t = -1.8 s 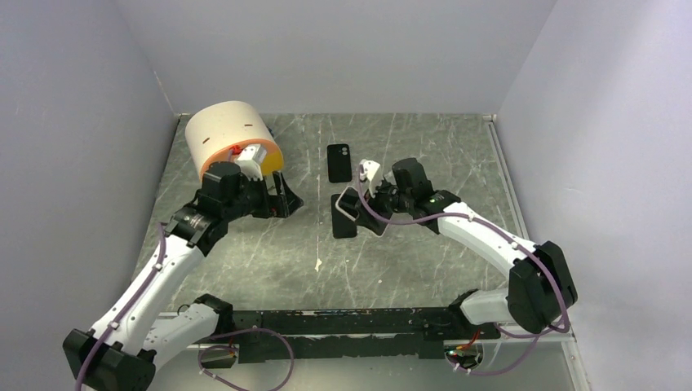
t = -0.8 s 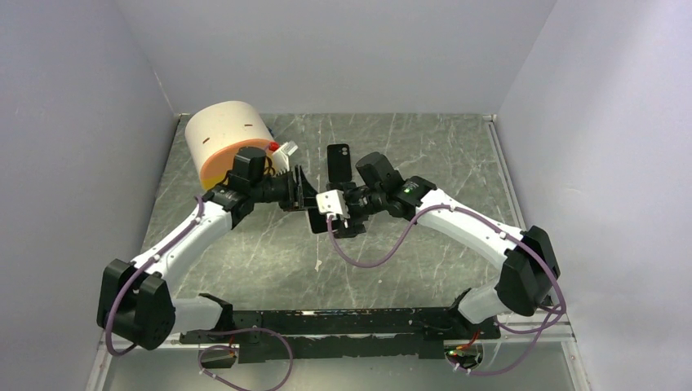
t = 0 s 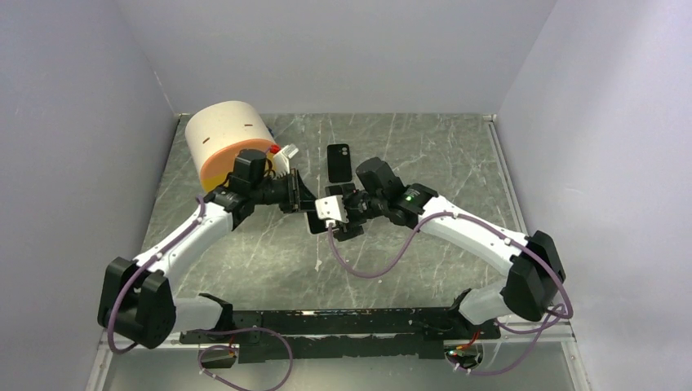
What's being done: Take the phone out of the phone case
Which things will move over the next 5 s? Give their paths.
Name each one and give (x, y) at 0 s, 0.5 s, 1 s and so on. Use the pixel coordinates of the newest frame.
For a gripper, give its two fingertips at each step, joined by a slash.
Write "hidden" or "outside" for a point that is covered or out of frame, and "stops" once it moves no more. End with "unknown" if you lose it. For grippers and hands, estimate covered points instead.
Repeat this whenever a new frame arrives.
blue-edged phone: (331, 217) (323, 218) (317, 216) (317, 213) (319, 213) (319, 205) (312, 193) (302, 191) (296, 190) (300, 191) (308, 193)
translucent beige phone case: (331, 217) (323, 218) (317, 216) (317, 213) (319, 213) (319, 205) (312, 193) (302, 191) (296, 190) (300, 191) (308, 193)
robot's left gripper: (323, 208)/(324, 208) (316, 203)/(318, 203) (308, 205)/(309, 205) (305, 202)/(307, 202) (310, 201)/(311, 202) (297, 198)/(308, 202) (294, 192)/(302, 191) (294, 186)/(295, 186) (286, 184)/(286, 184) (291, 186)/(291, 186) (298, 181)/(298, 181)
robot's right gripper: (334, 228)/(328, 201) (329, 229)/(329, 199) (342, 217)/(350, 182) (339, 221)/(347, 193) (332, 211)/(331, 205) (334, 205)/(333, 204) (325, 195)/(325, 194) (318, 199)/(318, 196) (317, 215)/(315, 209) (319, 216)/(319, 213) (322, 218)/(321, 214)

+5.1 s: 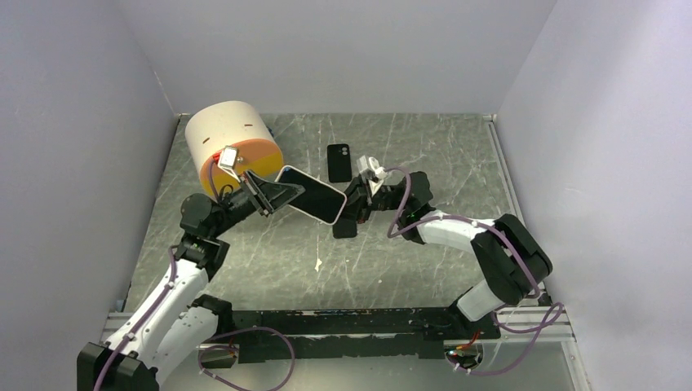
blue-edged phone: (310, 194) (304, 193) (303, 193) (305, 195) (307, 196) (308, 189) (305, 187) (298, 187) (296, 199) (296, 205) (296, 209)
translucent beige phone case: (310, 194) (304, 193) (303, 193) (305, 195) (307, 196) (308, 189) (305, 187) (298, 187) (296, 199) (296, 205) (296, 209)
robot's left gripper: (302, 186)/(302, 186) (296, 185)/(297, 185) (296, 185)/(297, 185) (298, 186)/(298, 187) (302, 187)/(303, 188) (303, 182)/(303, 183) (300, 176)/(301, 175) (292, 175)/(293, 176) (295, 189)/(296, 191) (296, 195)/(296, 196) (295, 199)/(296, 200)
robot's right gripper: (321, 212)/(321, 212) (329, 231)/(326, 211) (326, 227)/(322, 212) (324, 222)/(321, 210) (324, 220)/(323, 216) (325, 215)/(324, 210) (318, 218)/(319, 208) (326, 228)/(328, 204) (324, 223)/(324, 200) (321, 231)/(318, 214) (319, 237)/(316, 221)

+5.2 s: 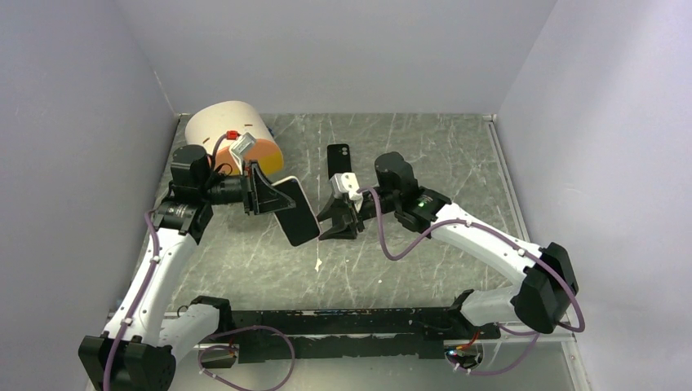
blue-edged phone: (295, 211) (294, 210) (294, 210) (297, 210) (296, 206) (294, 197) (290, 187) (288, 183) stops
translucent beige phone case: (295, 211) (294, 210) (294, 210) (297, 210) (296, 206) (294, 197) (290, 187) (288, 183) stops
robot's left gripper: (295, 201)/(295, 202) (295, 200)/(296, 201) (296, 199)/(297, 201) (299, 198)/(299, 200) (296, 196)/(297, 197) (289, 183)/(291, 184) (284, 175)/(285, 175) stops
robot's right gripper: (318, 238)/(314, 222) (315, 234)/(312, 223) (318, 234)/(314, 224) (316, 226)/(316, 226) (332, 226)/(338, 194) (327, 219)/(342, 195) (322, 202)/(328, 193) (317, 202)/(318, 197) stops

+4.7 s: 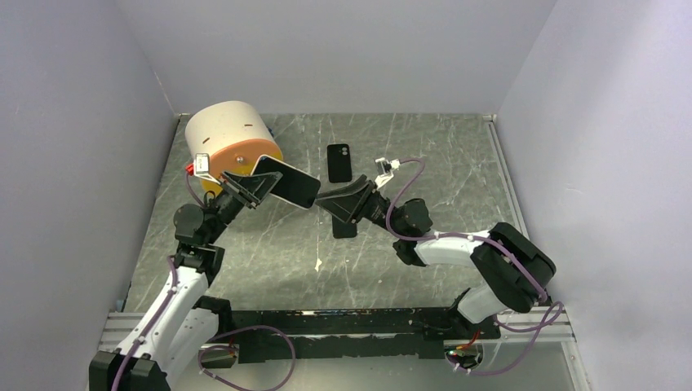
blue-edged phone: (287, 181) (288, 183) (290, 184) (295, 188) (308, 192) (332, 200) (338, 218) (333, 228) (333, 231) stops
translucent beige phone case: (287, 181) (288, 183) (290, 184) (295, 188) (308, 192) (332, 200) (338, 218) (332, 226) (331, 229) stops
robot's left gripper: (280, 173)/(280, 173) (281, 174)/(281, 173) (284, 175)/(284, 175) (289, 177)/(290, 177) (294, 193)/(298, 192) (293, 189)/(304, 191) (310, 195)/(319, 197) (327, 202)/(332, 204) (335, 208)/(339, 210) stops
robot's right gripper: (316, 200)/(316, 195) (314, 201)/(315, 197) (312, 200)/(312, 196) (311, 197)/(310, 196) (326, 198)/(326, 198) (350, 202)/(351, 201) (352, 212)/(353, 210) (344, 221)/(344, 219) stops

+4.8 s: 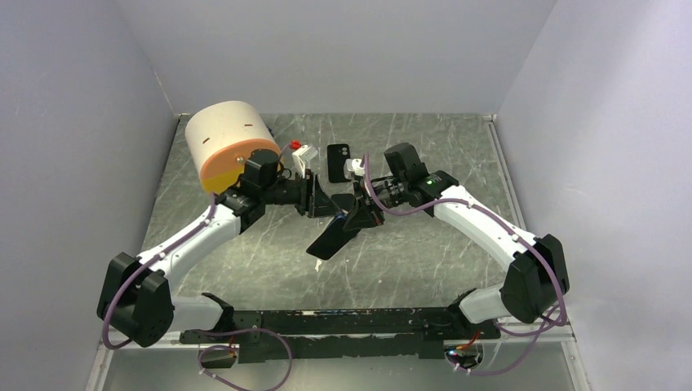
blue-edged phone: (334, 234) (335, 233) (334, 233) (332, 230) (336, 223) (370, 208) (378, 210) (374, 214) stops
translucent beige phone case: (332, 232) (333, 231) (332, 231) (327, 229) (310, 229) (299, 228) (285, 222) (271, 228) stops
robot's left gripper: (337, 209)/(342, 212) (331, 209)/(337, 213) (335, 208)/(340, 212) (334, 206)/(335, 207) (309, 204)/(310, 205) (296, 204)/(298, 204) (284, 195)/(286, 195) (267, 202)/(268, 203) (263, 201)/(265, 201) stops
robot's right gripper: (343, 227)/(343, 224) (342, 224)/(342, 222) (340, 221)/(340, 219) (339, 219)/(339, 217) (343, 214)/(343, 211) (374, 198)/(375, 195) (380, 196)/(381, 195) (374, 199)/(375, 198) (371, 201)/(374, 196) (379, 198)/(393, 188) (374, 227)/(393, 209)

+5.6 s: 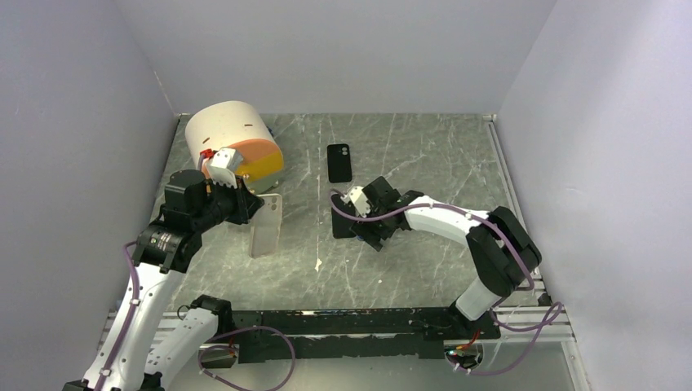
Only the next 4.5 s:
translucent beige phone case: (266, 225) (266, 225) (266, 225) (274, 220) (286, 210) (294, 203) (297, 203) (353, 167) (370, 155) (365, 160)
robot's left gripper: (260, 200)/(261, 200) (260, 200)/(261, 200) (259, 200)/(261, 200) (264, 196)/(265, 196) (272, 186)/(273, 186) (276, 181)/(277, 180) (262, 186)/(271, 184) (219, 190)/(246, 188) (203, 202)/(235, 198) (201, 204)/(233, 199)
robot's right gripper: (373, 244)/(388, 222) (379, 239)/(394, 217) (380, 235)/(398, 215) (355, 218)/(376, 204) (317, 224)/(328, 210) (303, 226)/(306, 219) (309, 220)/(310, 219) (366, 181)/(367, 181) (377, 169)/(378, 169) (370, 173)/(372, 174)

